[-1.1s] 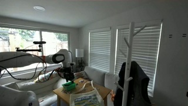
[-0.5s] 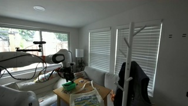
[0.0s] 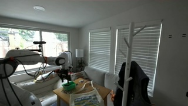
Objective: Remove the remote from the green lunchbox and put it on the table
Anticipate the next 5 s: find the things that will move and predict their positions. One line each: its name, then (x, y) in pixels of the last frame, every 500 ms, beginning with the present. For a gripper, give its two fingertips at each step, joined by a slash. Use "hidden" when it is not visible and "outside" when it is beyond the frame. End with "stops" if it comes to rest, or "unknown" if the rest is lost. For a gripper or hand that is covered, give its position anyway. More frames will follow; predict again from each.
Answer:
black remote control: (69, 85) (69, 85) (69, 85) (69, 85) (69, 85) (69, 85) (70, 84) (72, 82) (73, 80) (74, 79) (84, 83)
gripper: (68, 84)/(63, 82) (66, 84)/(60, 83) (65, 84)/(62, 82) (66, 85)/(63, 83) (67, 86)/(64, 84) (66, 86)/(65, 85) (66, 84)/(65, 83) (66, 78)/(65, 77) (70, 81)/(69, 79) (72, 80)/(71, 79) (81, 84)/(81, 82)

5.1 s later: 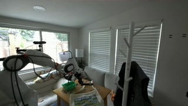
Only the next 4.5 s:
black remote control: (87, 84) (89, 85) (95, 85) (96, 86) (99, 85) (103, 87) (104, 89) stops
gripper: (82, 85)/(83, 84) (84, 86)/(84, 84) (90, 85)/(91, 83) (92, 85)/(93, 83) (95, 83)/(97, 81) (99, 86)/(100, 84) (99, 88)/(101, 86) (99, 90)/(101, 87) (97, 85)/(100, 81) (95, 83)/(98, 78)

